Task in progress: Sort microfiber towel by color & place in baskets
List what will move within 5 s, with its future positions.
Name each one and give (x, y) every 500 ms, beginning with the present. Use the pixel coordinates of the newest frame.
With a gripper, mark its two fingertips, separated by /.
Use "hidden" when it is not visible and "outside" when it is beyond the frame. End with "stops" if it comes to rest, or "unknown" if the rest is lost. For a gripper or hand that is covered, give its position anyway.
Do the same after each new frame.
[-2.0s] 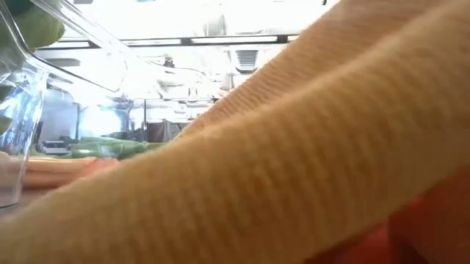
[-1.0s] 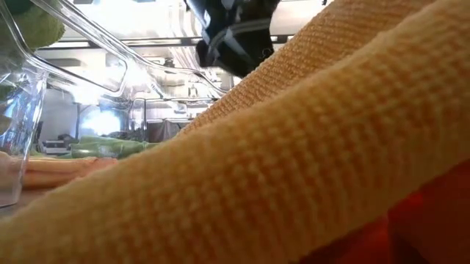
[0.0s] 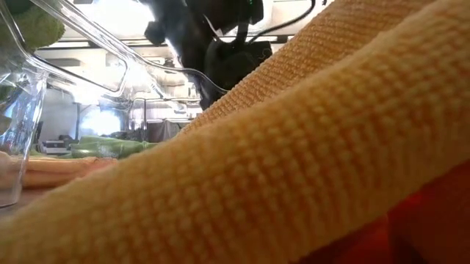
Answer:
orange microfiber towel: hidden hidden hidden hidden (259, 103) (297, 15) (344, 25) (313, 50) (318, 53) (258, 101) (246, 110)
black robot gripper: (217, 150)/(250, 147) (224, 154)/(242, 153) (229, 144)/(243, 143) (234, 134)/(244, 133) (261, 92)/(269, 90) outside outside outside outside outside outside

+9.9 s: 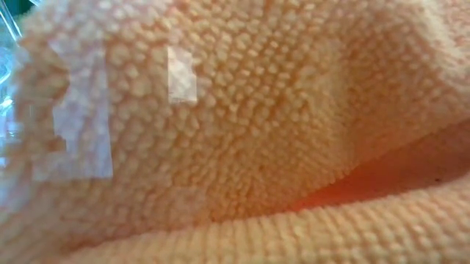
orange microfiber towel: (246, 110) (246, 110) (246, 110) (240, 119) stops

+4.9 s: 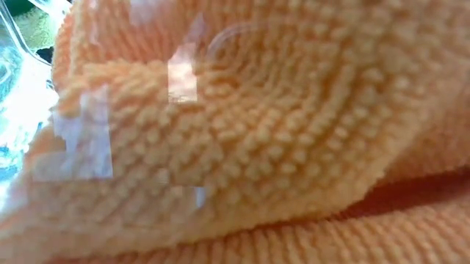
green microfiber towel: hidden hidden hidden hidden hidden hidden hidden hidden hidden (41, 70) (29, 44)

